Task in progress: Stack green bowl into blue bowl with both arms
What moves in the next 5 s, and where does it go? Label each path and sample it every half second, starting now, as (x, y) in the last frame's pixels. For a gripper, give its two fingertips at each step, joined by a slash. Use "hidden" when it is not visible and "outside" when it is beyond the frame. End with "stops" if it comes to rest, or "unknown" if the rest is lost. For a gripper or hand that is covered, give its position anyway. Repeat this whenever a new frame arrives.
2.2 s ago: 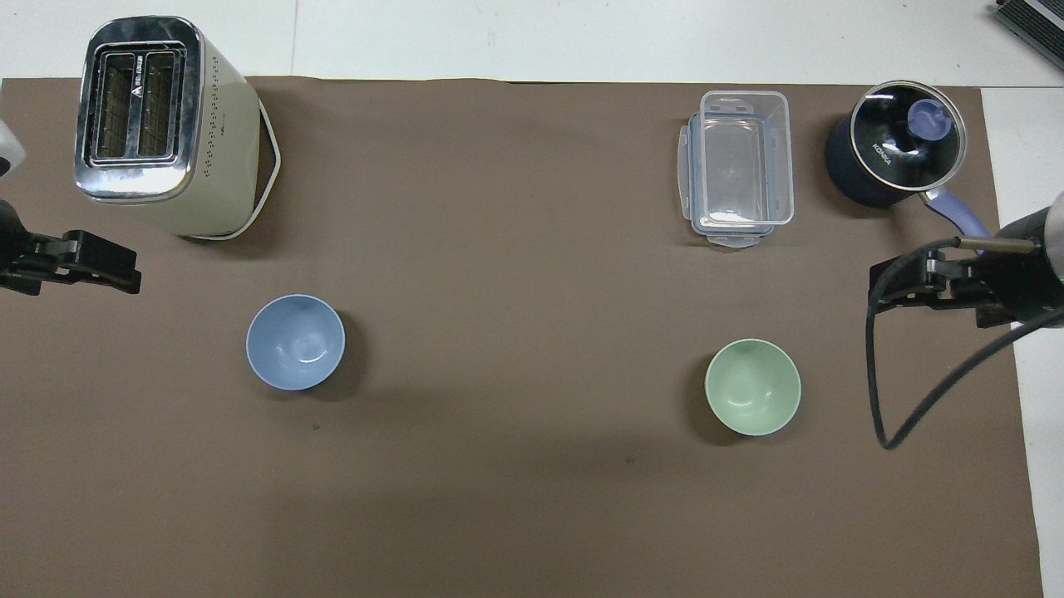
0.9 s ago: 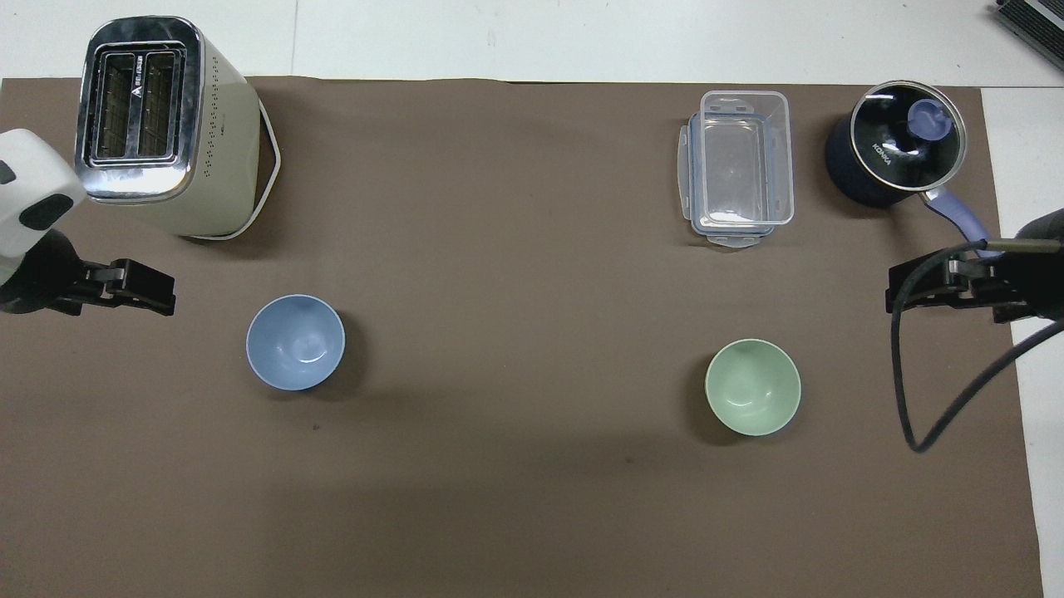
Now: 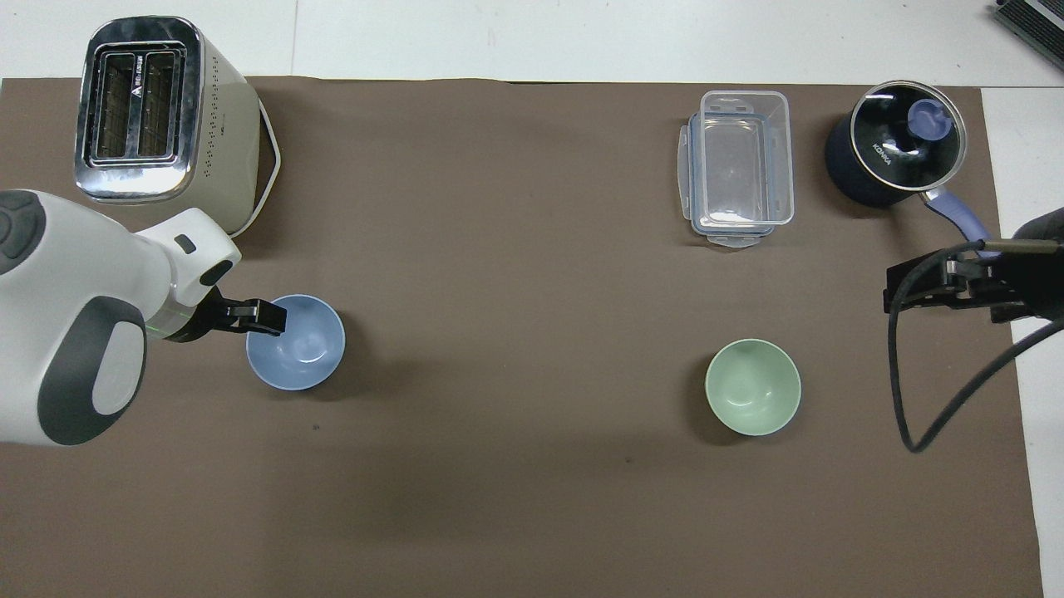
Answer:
blue bowl: (296, 342) (296, 342) (299, 342) (308, 344) (310, 338) (306, 319) (311, 313) (375, 336) (453, 371) (490, 401) (495, 409)
robot's left gripper: (279, 325)/(211, 325) (299, 332)/(237, 334) (311, 340)/(255, 341) (297, 345)/(275, 346) (288, 336)/(279, 336) (270, 318)/(263, 318) (255, 307)/(248, 307) (345, 329)/(338, 328) (417, 362)/(410, 361) (462, 394)/(456, 393) (483, 400)/(447, 394)

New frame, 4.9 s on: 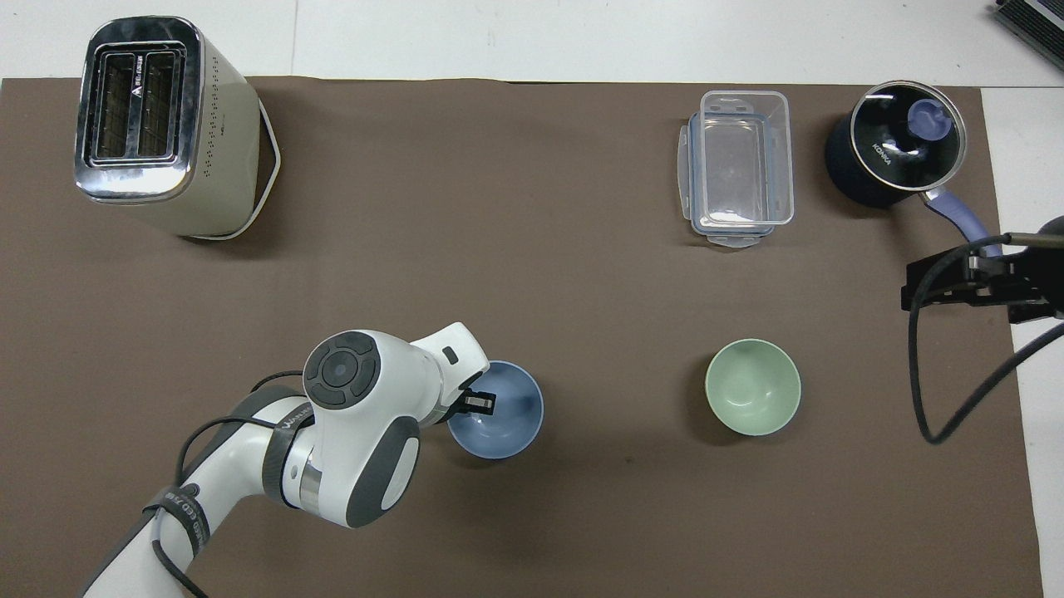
green bowl: (753, 387) (753, 387) (753, 387) (753, 387) (753, 387) (753, 387) (753, 387) (753, 387) (749, 387) (719, 387) (650, 392)
robot's left gripper: (477, 399)/(452, 395) (480, 382)/(423, 376) (422, 315)/(360, 316) (300, 256)/(223, 256) (157, 253)/(74, 257) (109, 294)/(19, 300) (94, 299)/outside stops
robot's right gripper: (1012, 311)/(910, 299) (1012, 311)/(910, 299) (1011, 309)/(910, 299) (989, 302)/(894, 299) (915, 324)/(838, 329) (845, 354)/(784, 360) (830, 360)/(772, 370) (807, 367)/(761, 380) (777, 375)/(762, 379) (762, 374)/(760, 375) (680, 380)/(677, 381)

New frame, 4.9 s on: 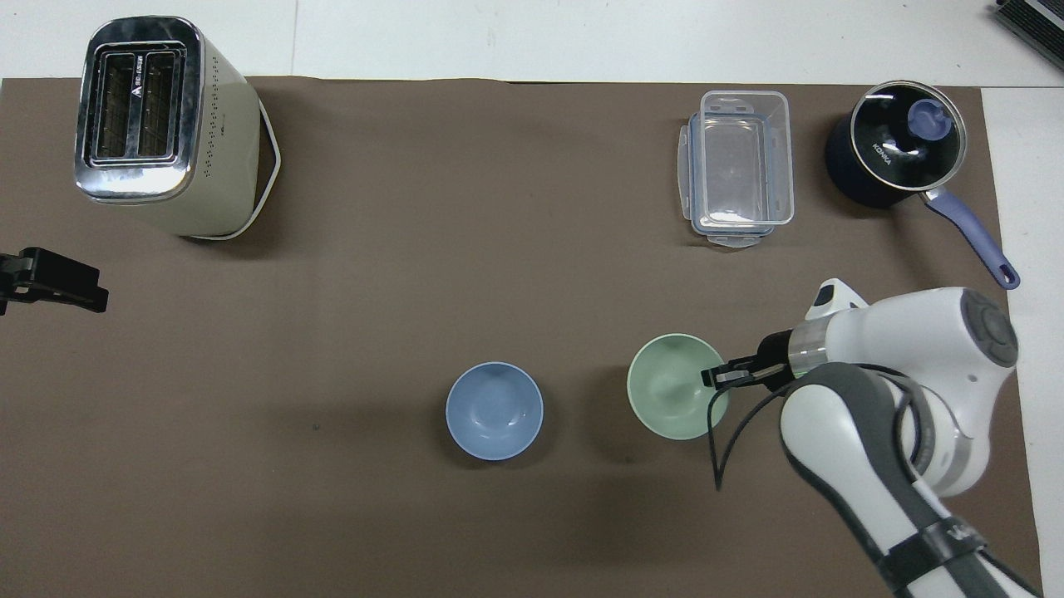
green bowl: (678, 387) (562, 409) (509, 409) (499, 409) stops
robot's right gripper: (709, 377)/(706, 377) (608, 402)/(605, 403) (558, 407)/(555, 407) (541, 407)/(538, 407) (551, 408)/(531, 408) (563, 398)/(518, 395) (667, 372)/(600, 367) (835, 330)/(756, 325) (959, 250)/(861, 240) (1009, 273)/(908, 257) (1019, 282)/(920, 270)

